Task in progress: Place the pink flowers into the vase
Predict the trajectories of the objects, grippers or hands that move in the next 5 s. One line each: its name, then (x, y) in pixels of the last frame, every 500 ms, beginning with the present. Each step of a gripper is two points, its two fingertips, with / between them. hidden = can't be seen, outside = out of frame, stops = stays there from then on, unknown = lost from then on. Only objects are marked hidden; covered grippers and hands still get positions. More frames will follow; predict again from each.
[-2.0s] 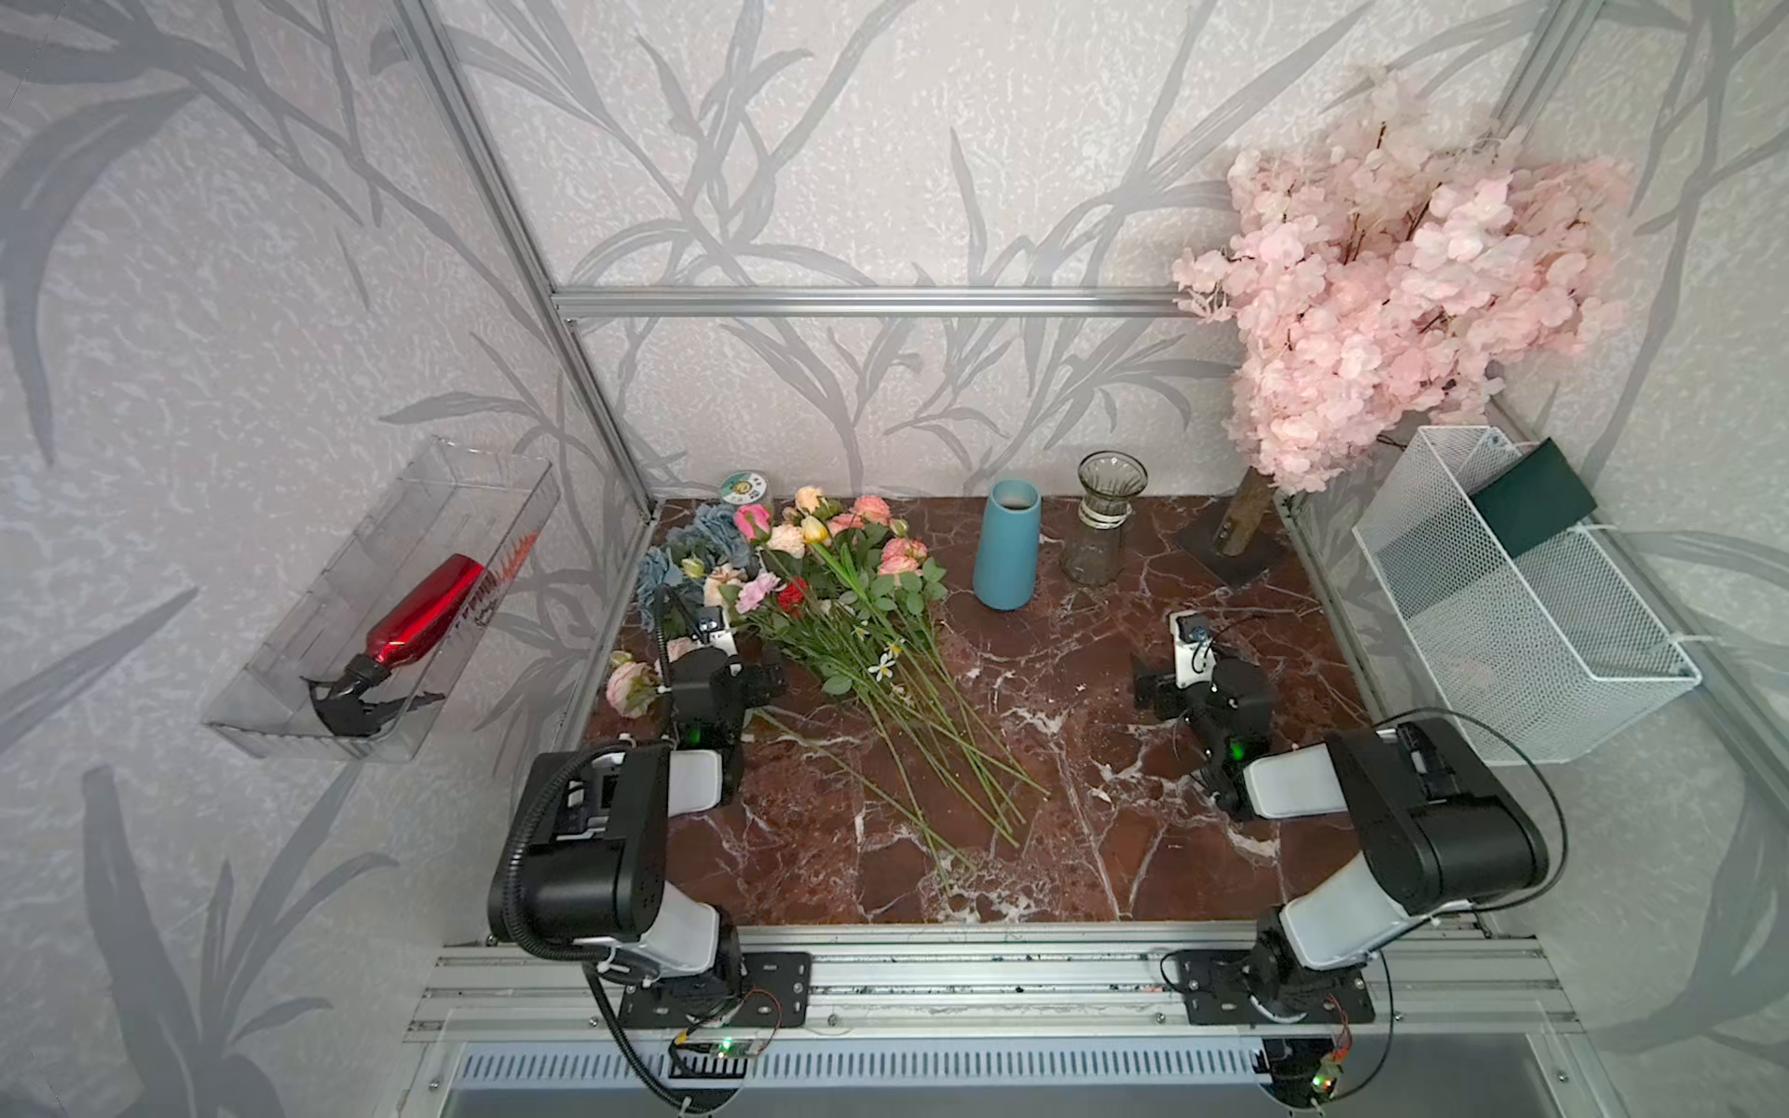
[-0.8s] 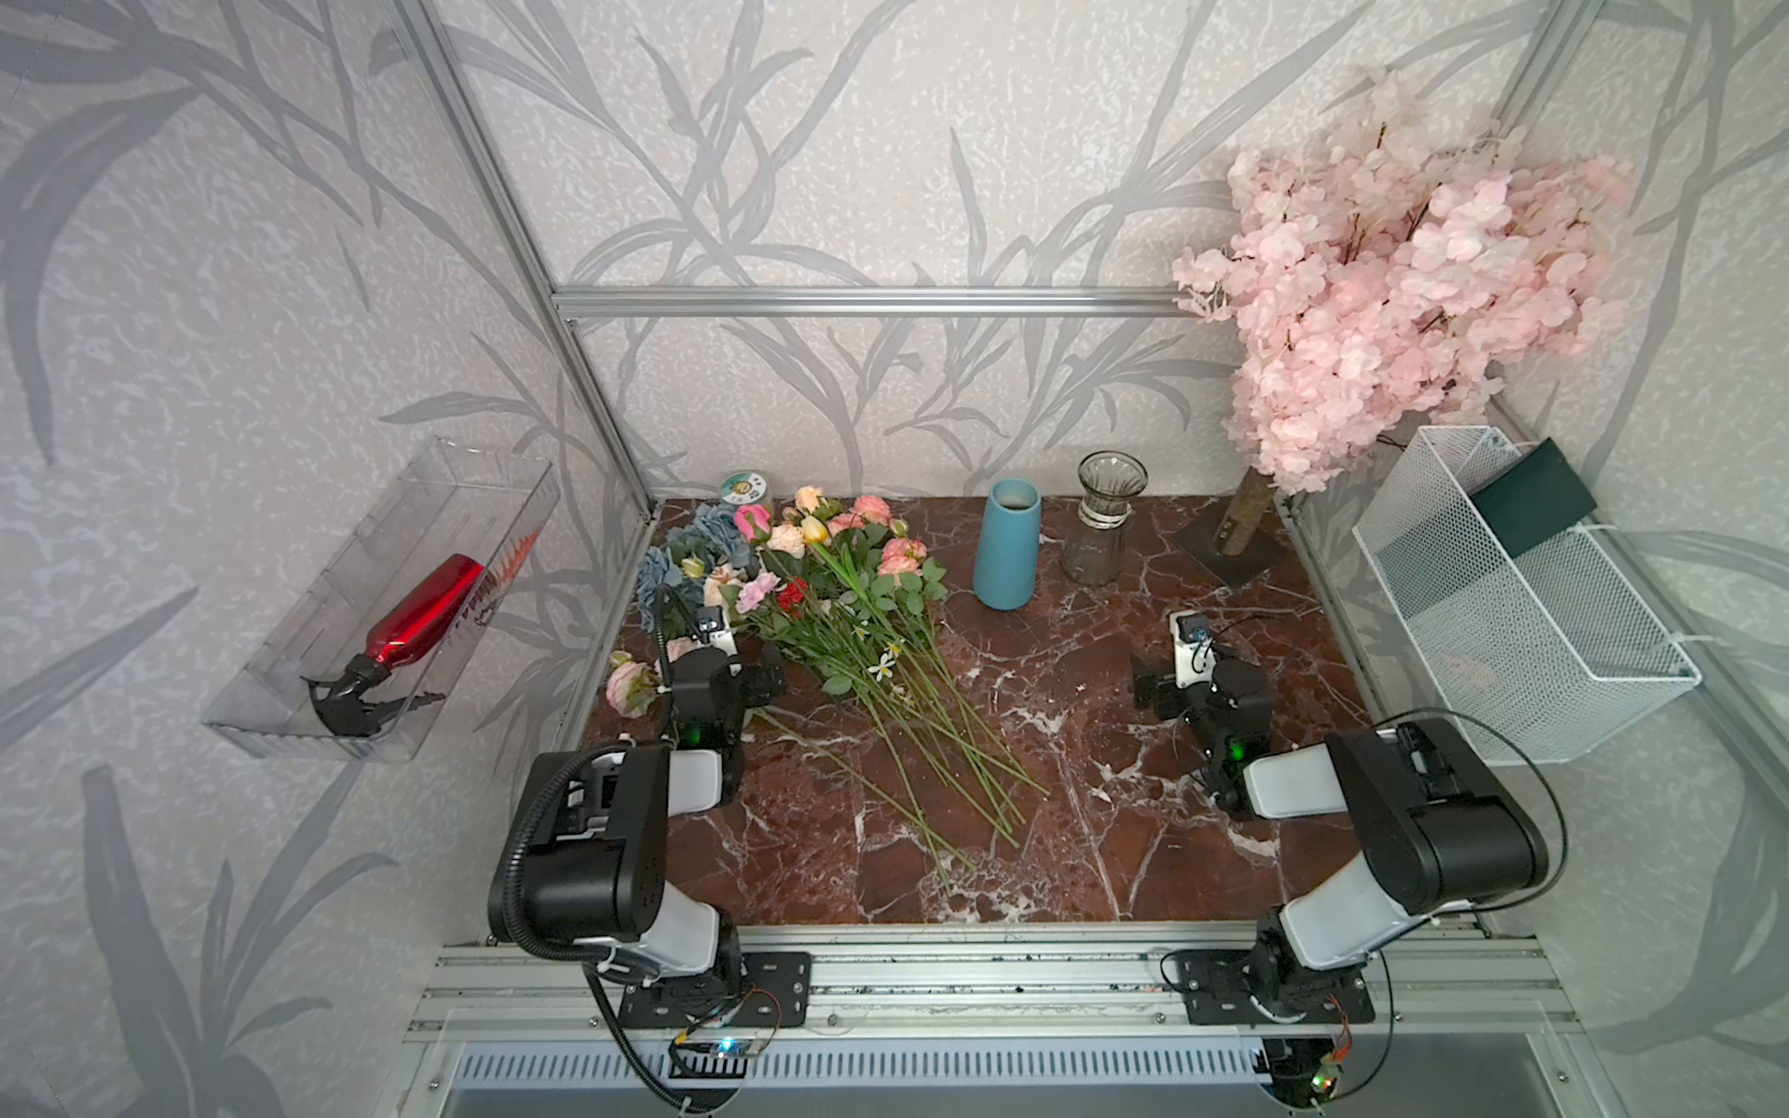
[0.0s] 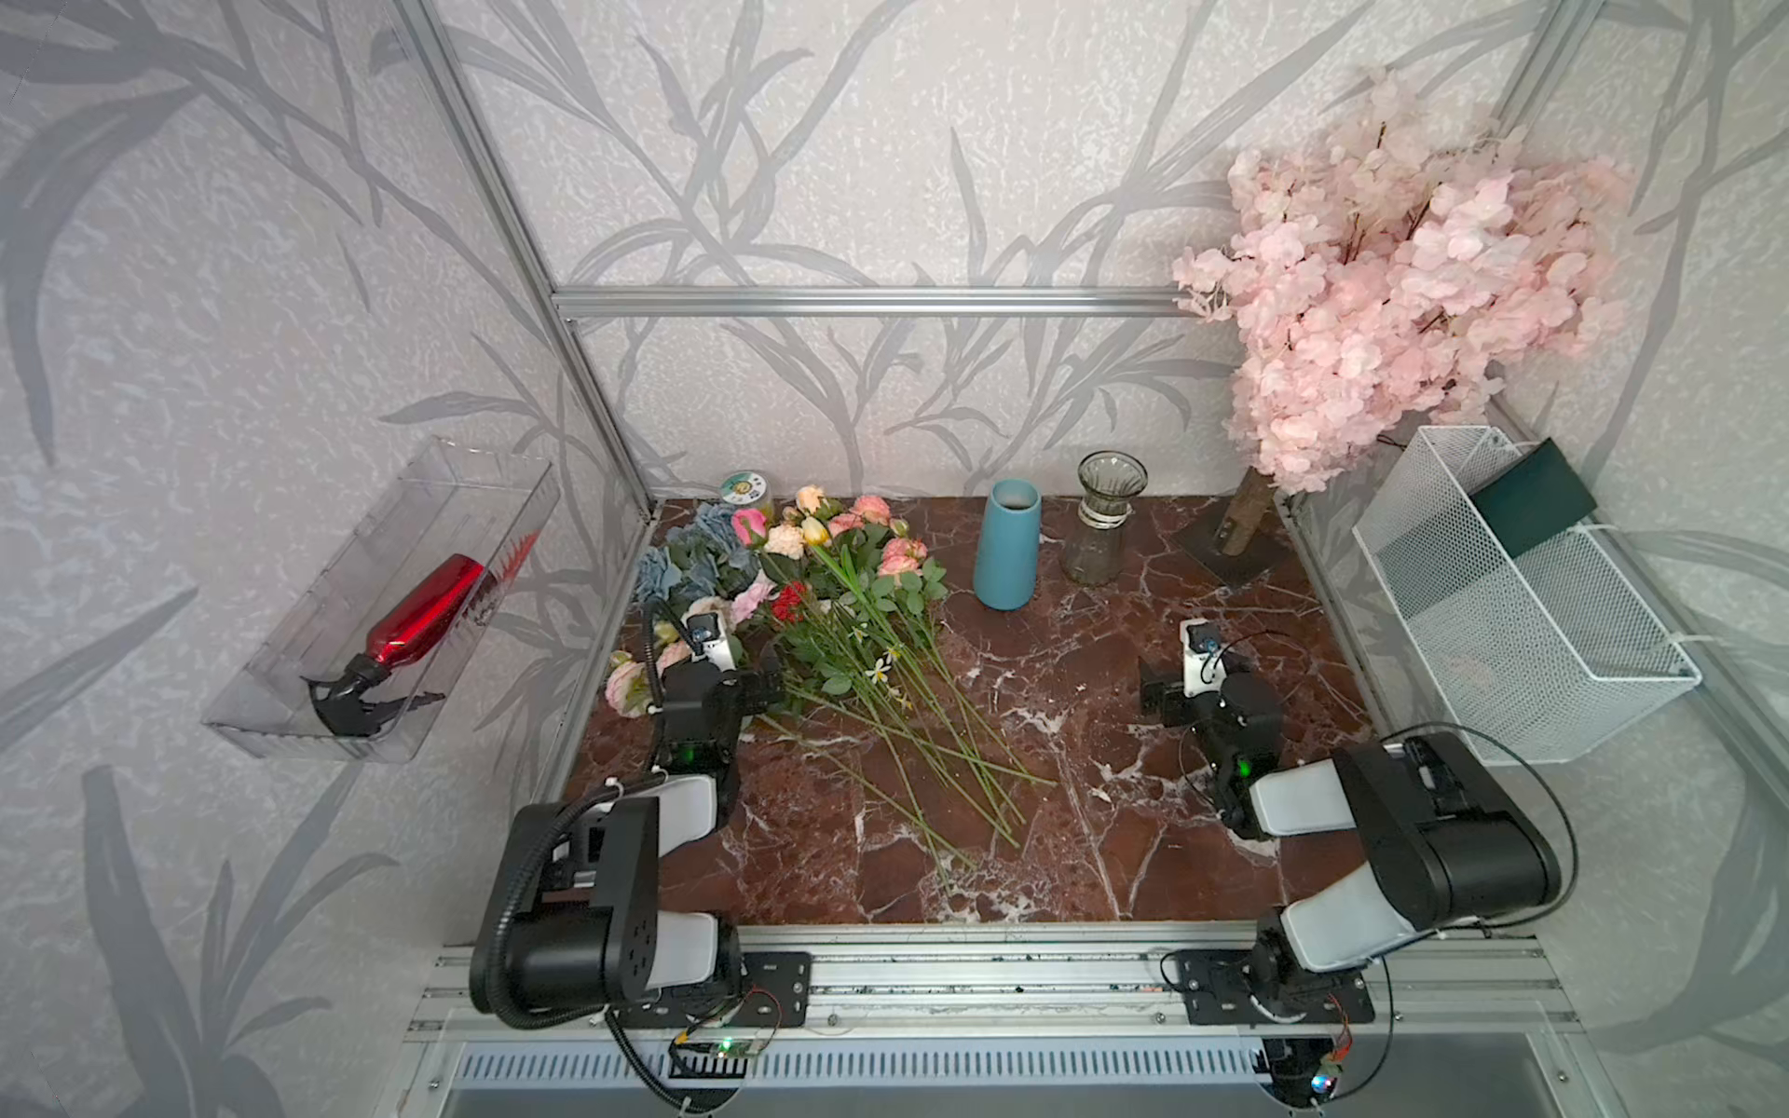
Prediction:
robot's left gripper: (702, 655)/(769, 647) (697, 638)/(770, 630) (708, 624)/(774, 596) (762, 654)/(806, 607) (727, 624)/(793, 584) (682, 620)/(763, 592) (677, 627)/(750, 589) (673, 632)/(743, 592) (693, 645)/(755, 601) stops
robot's right gripper: (1144, 659)/(1208, 648) (1161, 632)/(1232, 622) (1151, 626)/(1215, 624) (1169, 633)/(1222, 660) (1122, 626)/(1187, 637) (1035, 583)/(1106, 568) (909, 620)/(961, 587) (887, 604)/(902, 596) (850, 645)/(860, 638) (845, 662)/(856, 655) (847, 662)/(855, 655)

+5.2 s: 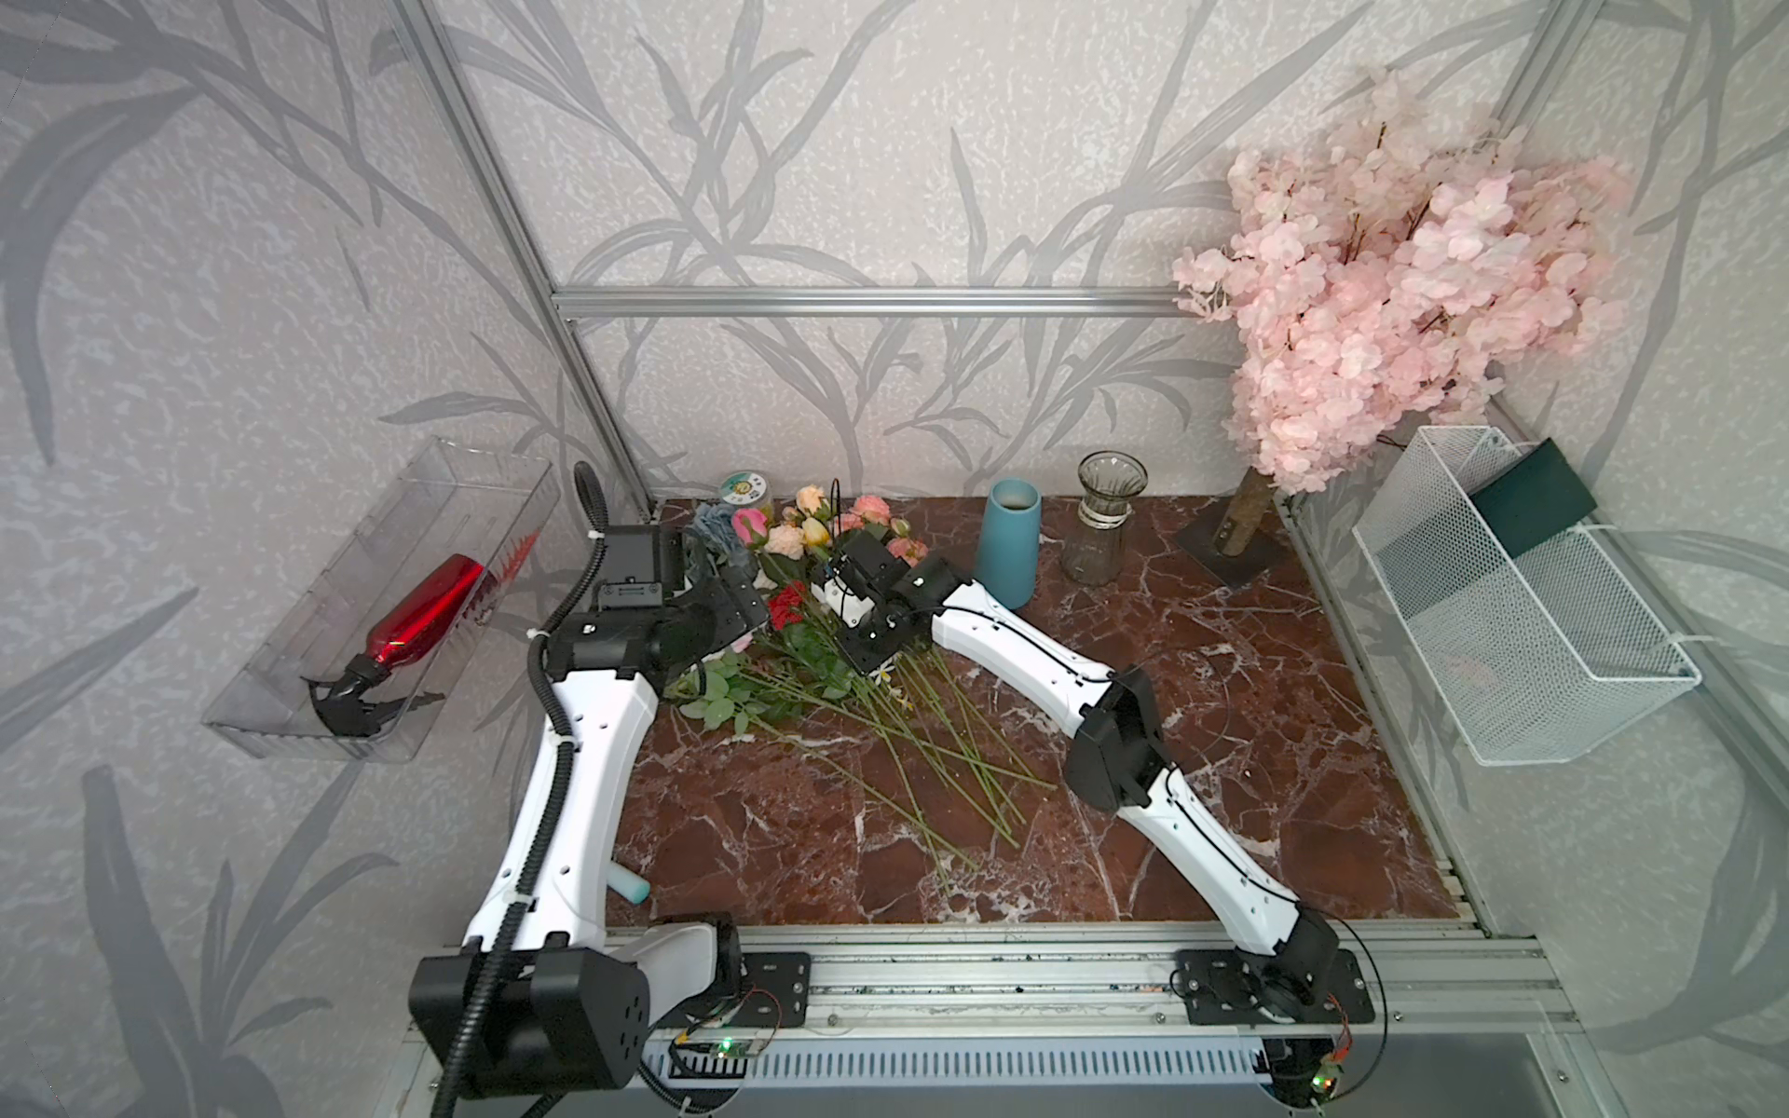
pink tulip: (822, 595) (821, 599) (816, 612) (808, 655) (805, 702) stops
yellow tulip: (869, 604) (869, 604) (869, 604) (869, 604) (869, 604) (869, 604) (869, 604) (869, 604) (836, 633) (826, 680) (841, 718)
robot's right gripper: (847, 661)/(854, 655) (849, 663)/(850, 662) (857, 673)/(858, 672) (852, 713)/(853, 712) (848, 733)/(869, 706) (863, 564)/(874, 558) (873, 617)/(887, 609) (879, 624)/(880, 624) (895, 627)/(895, 627) (831, 726)/(832, 726) (851, 664)/(863, 655)

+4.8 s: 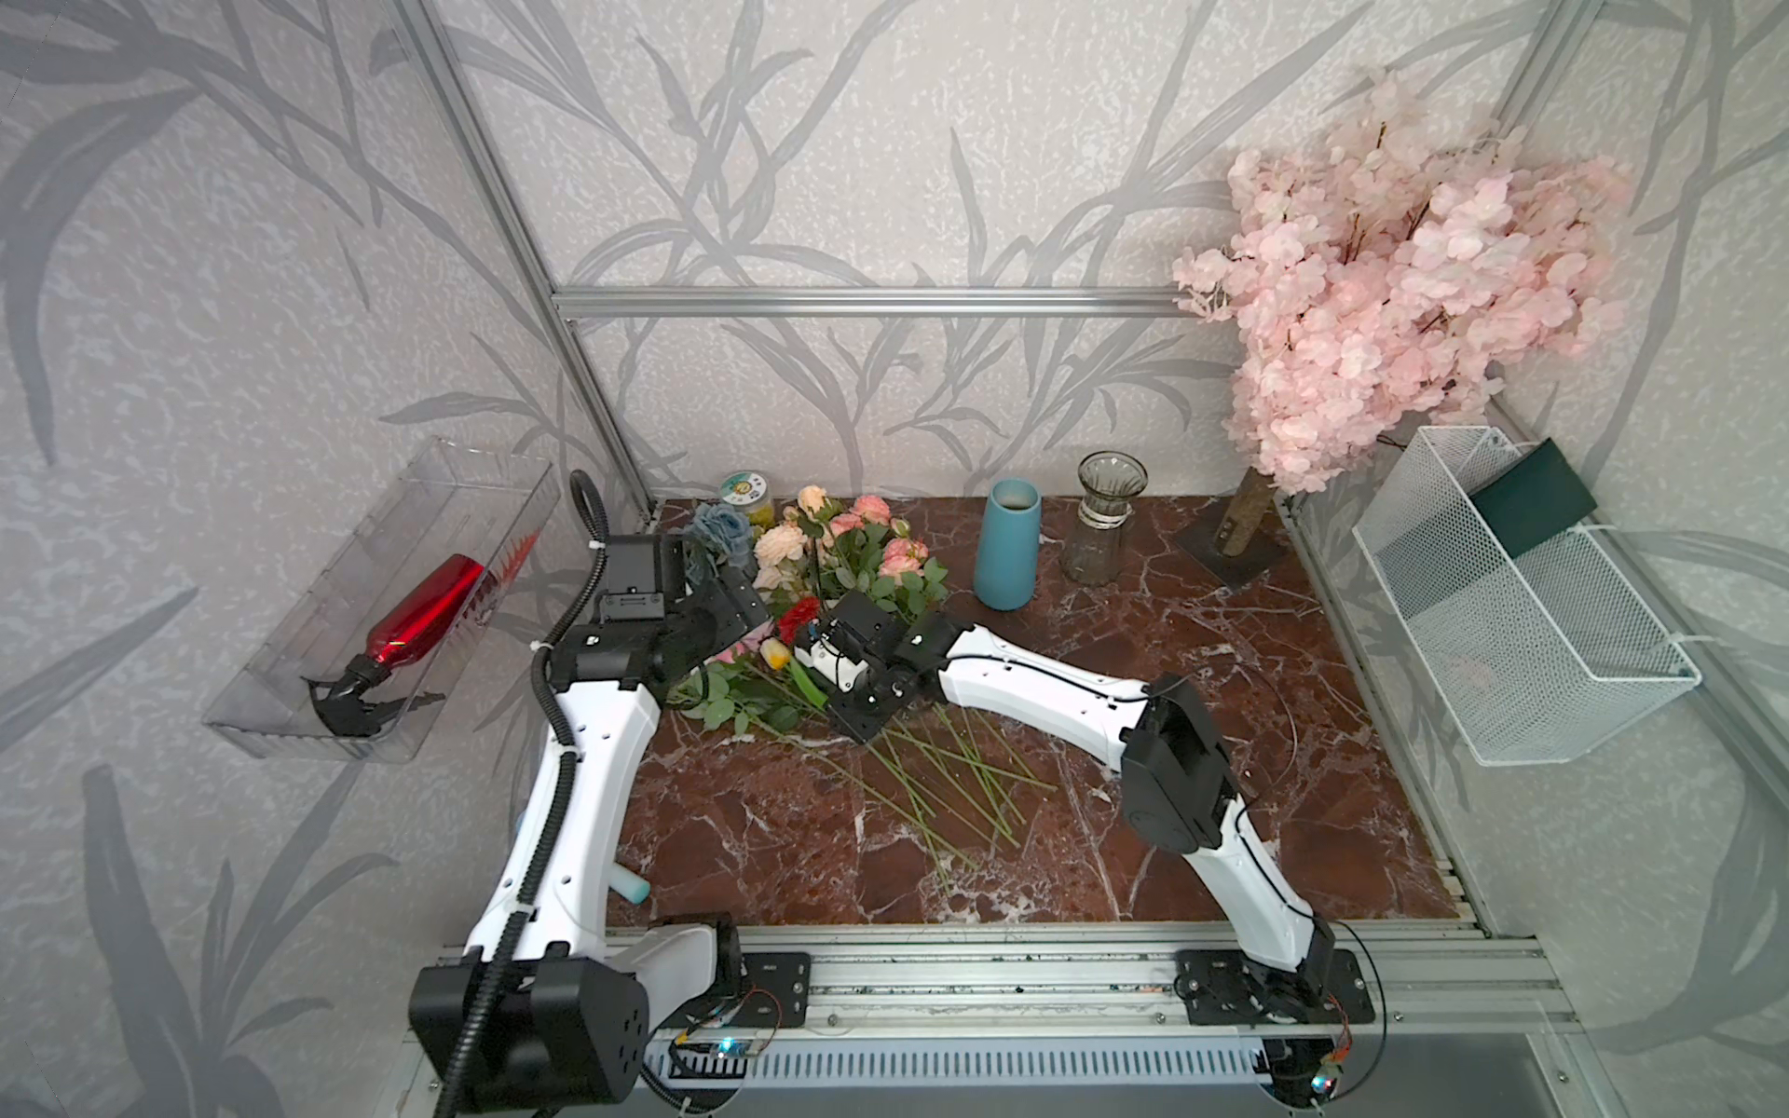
peach rose: (869, 590) (869, 590) (869, 590) (869, 590) (864, 593) (864, 593) (864, 583) (857, 554) (822, 613) (845, 705) (847, 707)
robot's right gripper: (837, 727)/(856, 707) (873, 557)/(883, 552) (861, 628)/(874, 622) (862, 621)/(867, 619) (865, 609)/(869, 608) (864, 617)/(870, 614) (866, 620)/(866, 619) (879, 548)/(880, 547) (861, 665)/(862, 665) (863, 739)/(879, 722) (866, 576)/(874, 572)

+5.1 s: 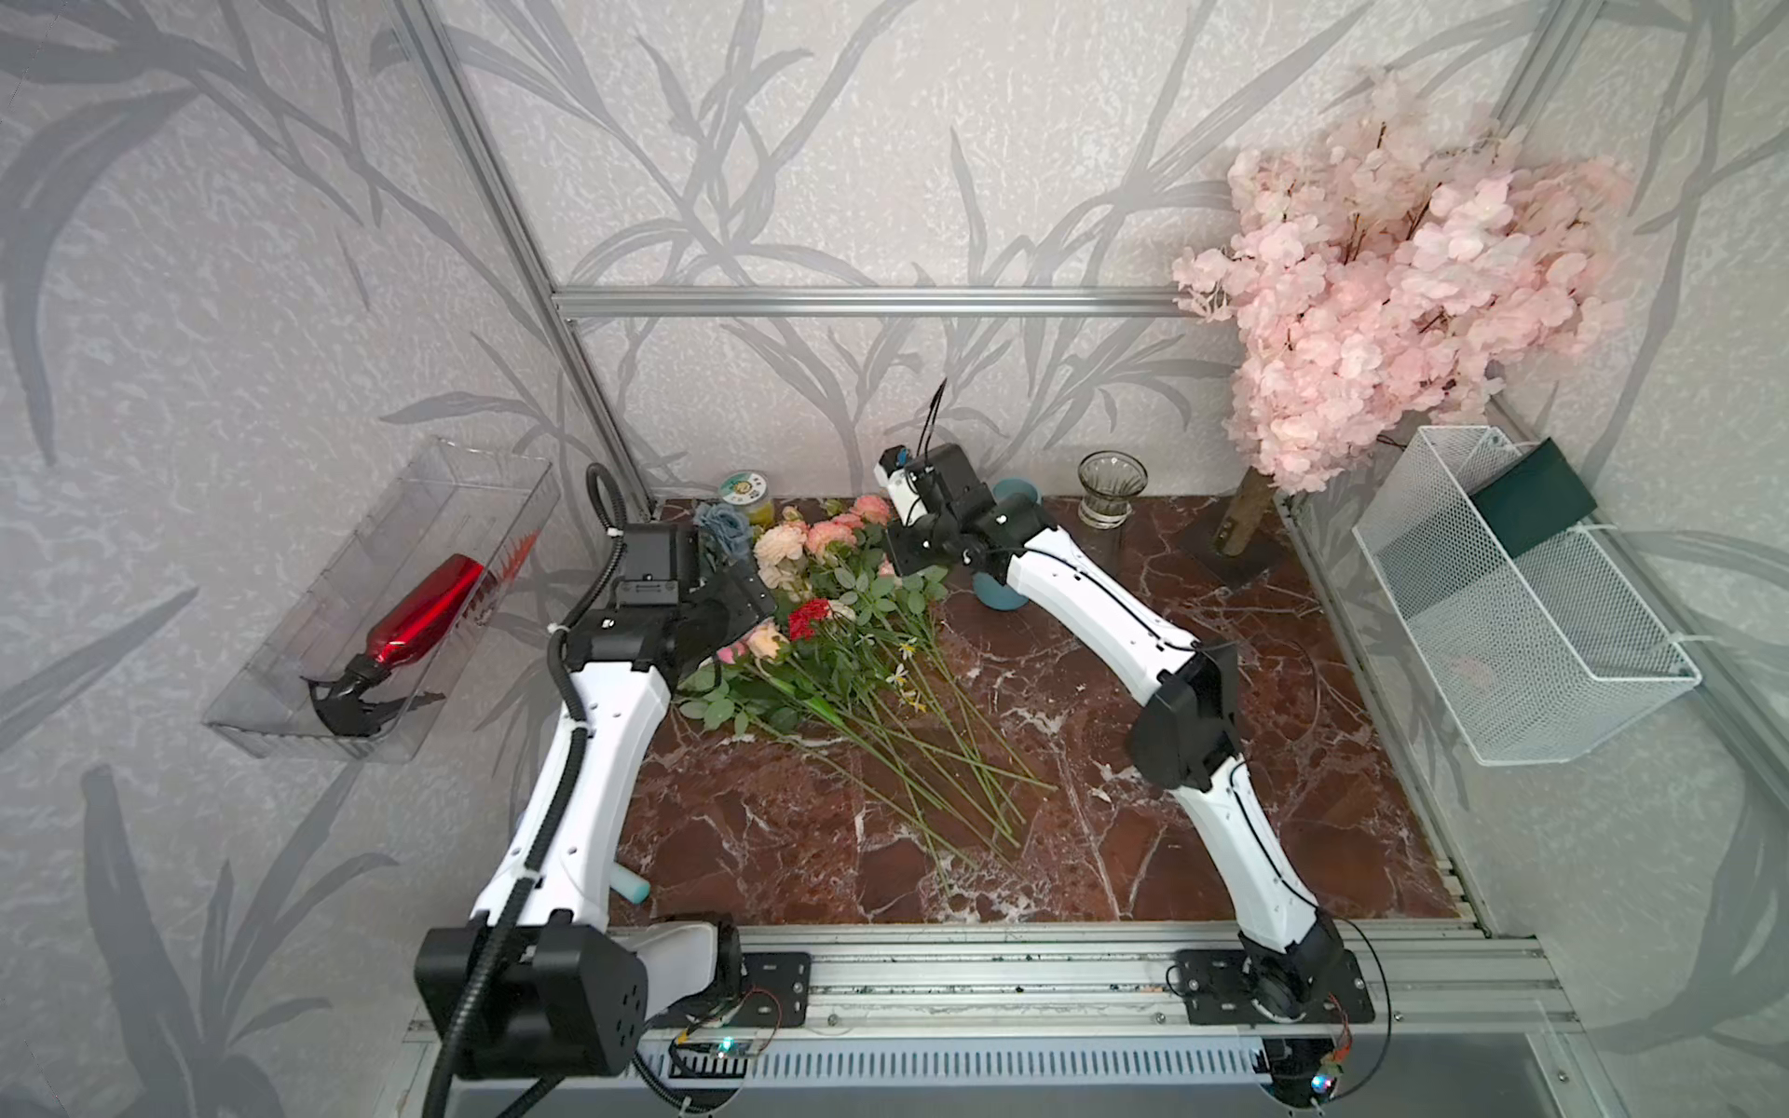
coral pink peony stem: (886, 604) (886, 604) (886, 604) (886, 604) (885, 604) (884, 604) (886, 600) (887, 579) (881, 506) (891, 445) (928, 252)
robot's right gripper: (879, 549)/(887, 546) (886, 599)/(896, 596) (880, 609)/(891, 606) (873, 615)/(884, 611) (867, 627)/(883, 621) (868, 629)/(873, 627) (870, 619)/(874, 617) (883, 610)/(886, 610) (884, 529)/(886, 527) (908, 490)/(912, 488) (941, 338)/(945, 336)

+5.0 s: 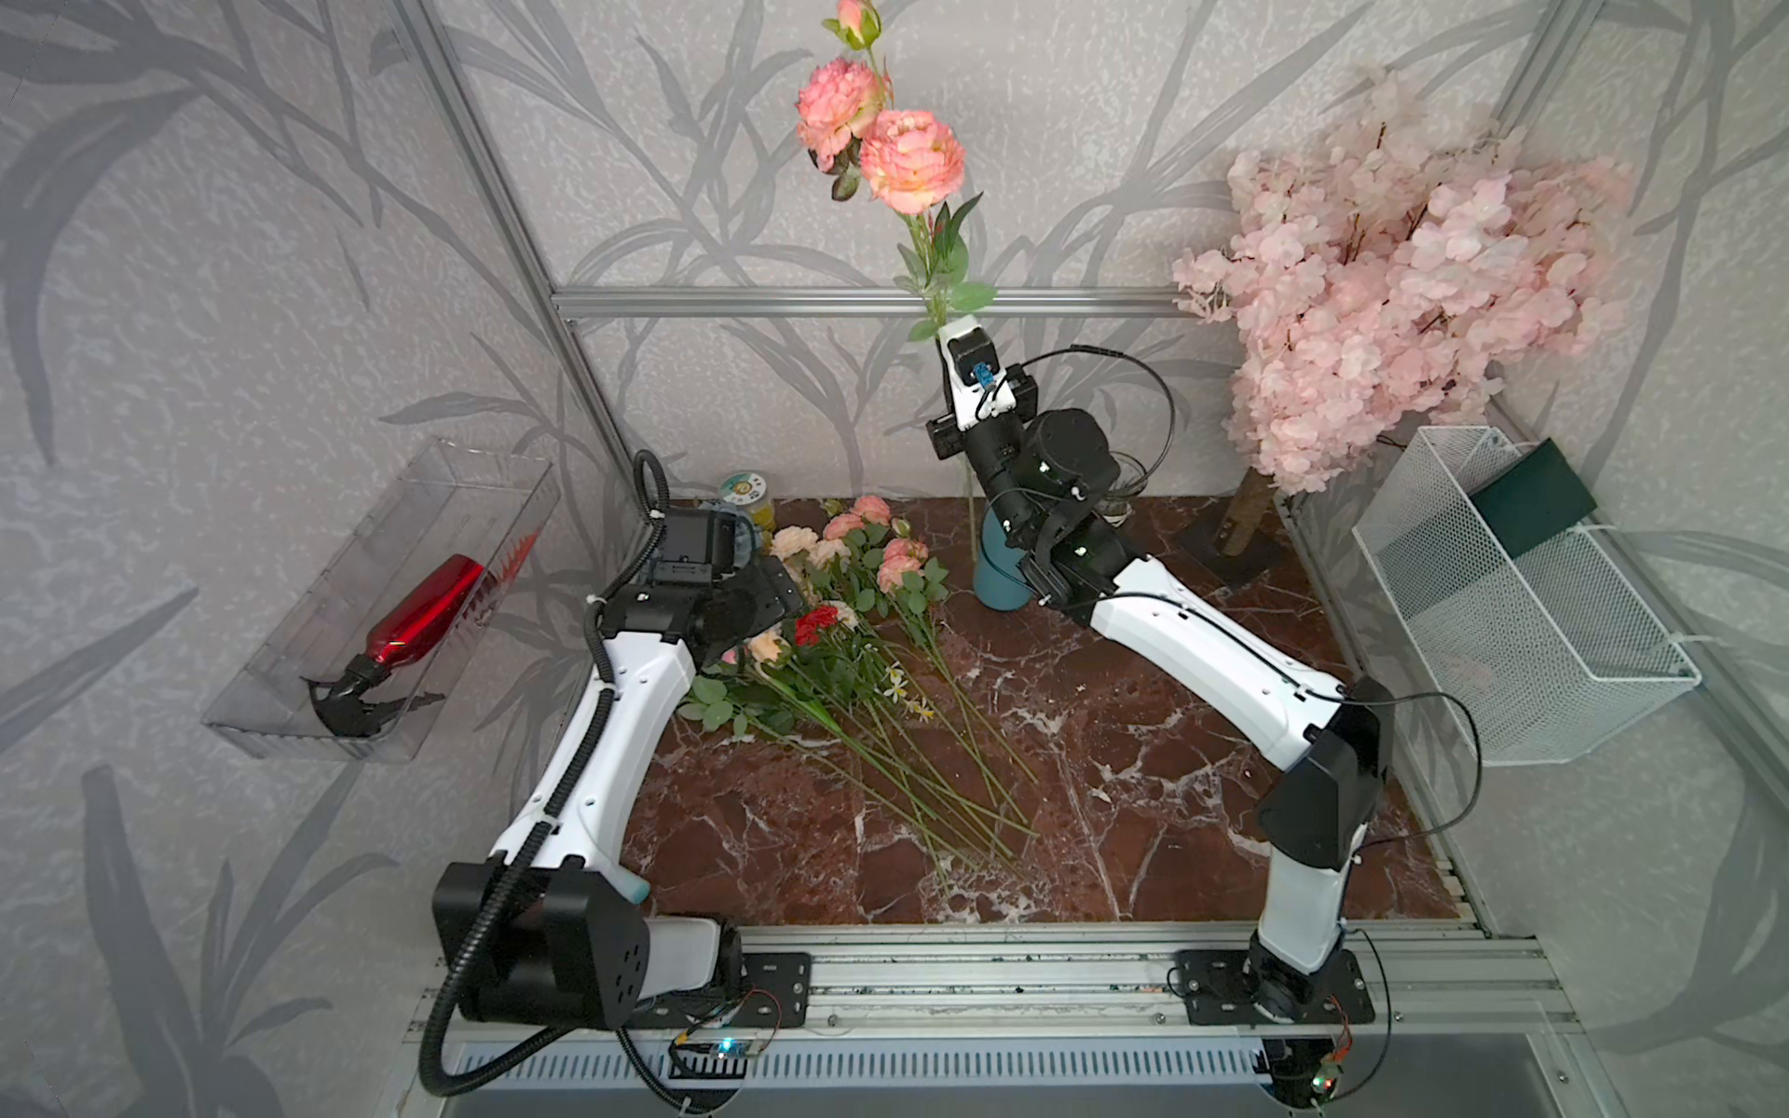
coral pink peony stem: (928, 252) (964, 173) (974, 213) (1017, 262) (981, 312) (967, 327) stops
robot's left gripper: (733, 627)/(790, 589) (733, 622)/(790, 584) (734, 623)/(791, 585) (733, 623)/(790, 586) (734, 624)/(791, 587) (735, 619)/(793, 582) (837, 584)/(893, 562) (830, 544)/(874, 522) (788, 579)/(827, 559) (795, 574)/(826, 561) (803, 563)/(830, 552)
robot's right gripper: (941, 338)/(945, 336) (976, 252)/(980, 250) (993, 291)/(996, 290) (1017, 326)/(1020, 326) (993, 394)/(996, 393) (986, 425)/(1028, 412) (1020, 423)/(1078, 410) (1022, 572)/(1061, 559) (1035, 581)/(1056, 574) stops

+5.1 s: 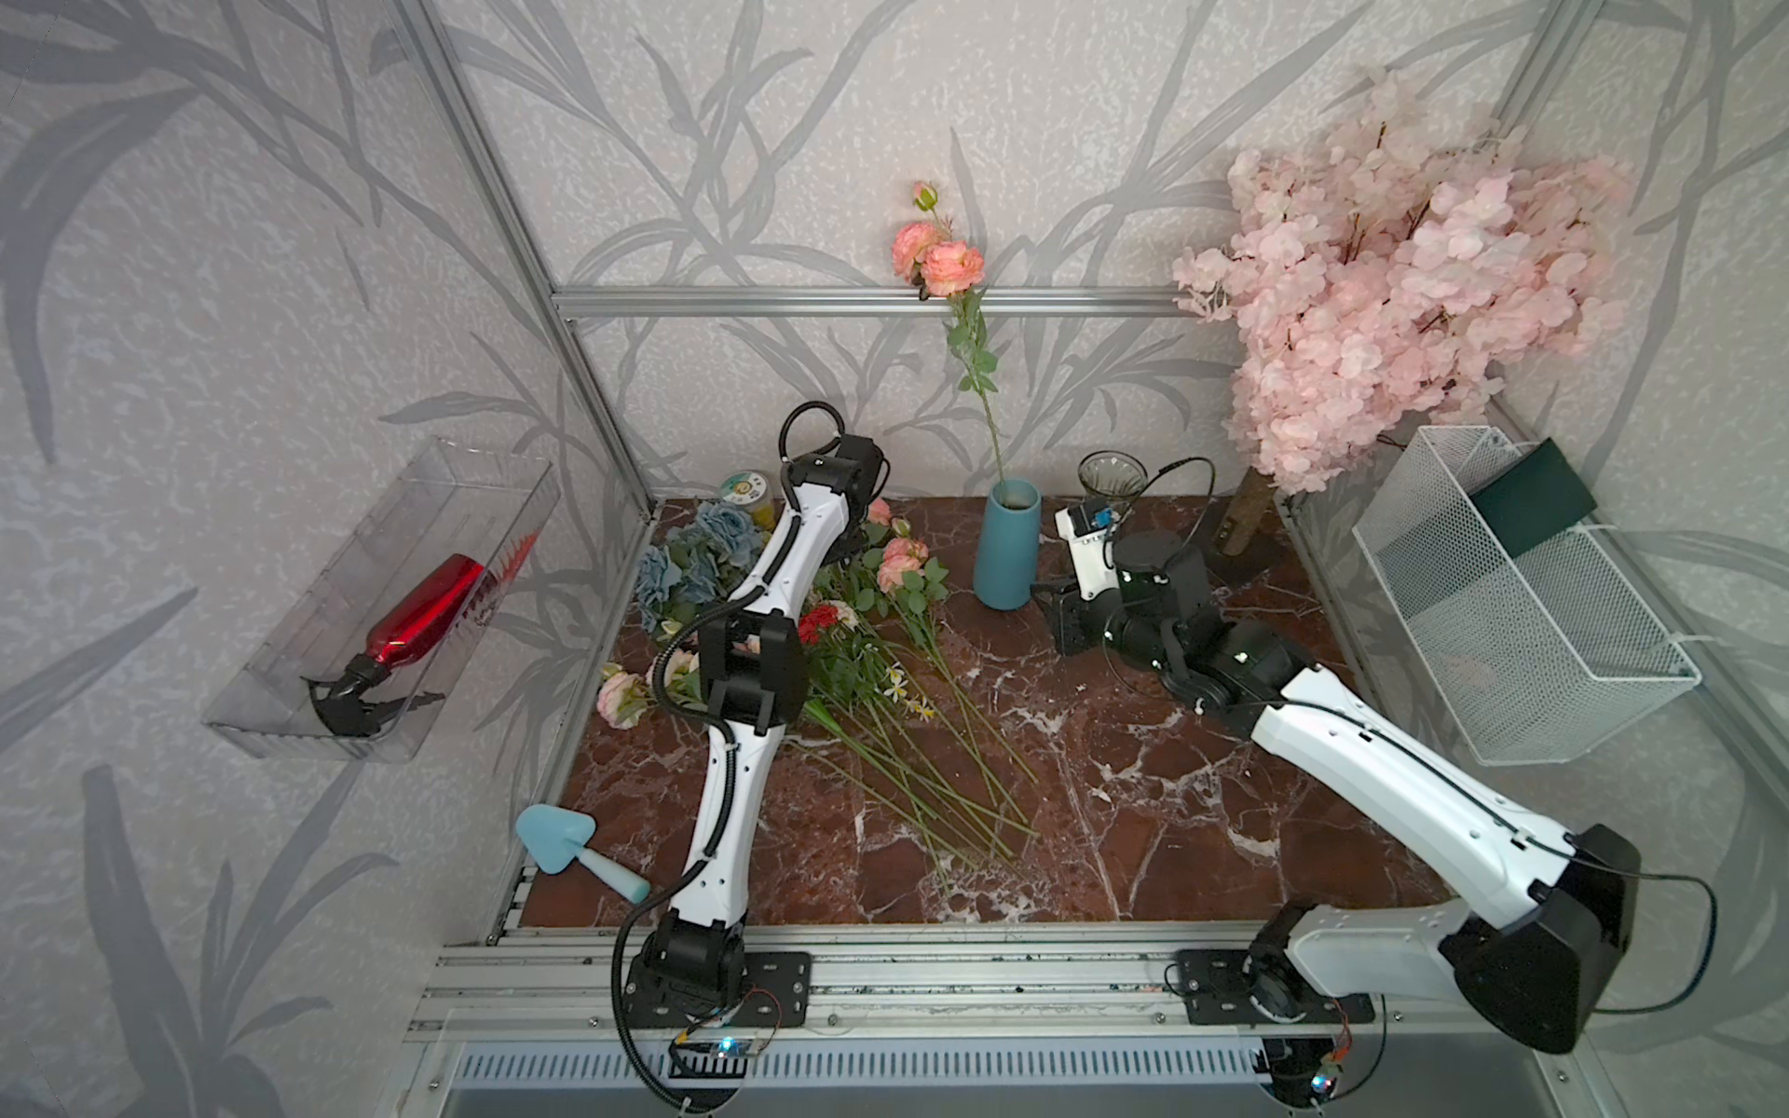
pale pink peony stem: (836, 620) (836, 620) (839, 619) (853, 606) (852, 585) (827, 563) (809, 534) (807, 515) (812, 520) (823, 516) (869, 467)
red rose: (855, 679) (855, 680) (856, 683) (863, 680) (875, 675) (888, 691) (909, 714) (921, 738) stops
small white blossom sprig: (908, 696) (908, 697) (910, 699) (923, 699) (937, 697) (927, 708) (939, 736) (975, 774) stops
robot's left gripper: (798, 565)/(824, 554) (793, 571)/(815, 562) (799, 589)/(800, 588) (819, 556)/(819, 556) (818, 543)/(818, 543) (801, 478)/(801, 478) (769, 468)/(770, 468) (772, 441)/(772, 441) (776, 443)/(777, 443) (759, 465)/(803, 442) (729, 458)/(785, 422)
robot's right gripper: (1034, 589)/(1050, 584) (1037, 586)/(1052, 581) (1039, 584)/(1054, 580) (1032, 590)/(1046, 586) (983, 617)/(1005, 609) (929, 620)/(954, 608) (883, 589)/(907, 574) (833, 593)/(857, 571) (832, 587)/(837, 582) (848, 601)/(850, 600) (879, 543)/(881, 542)

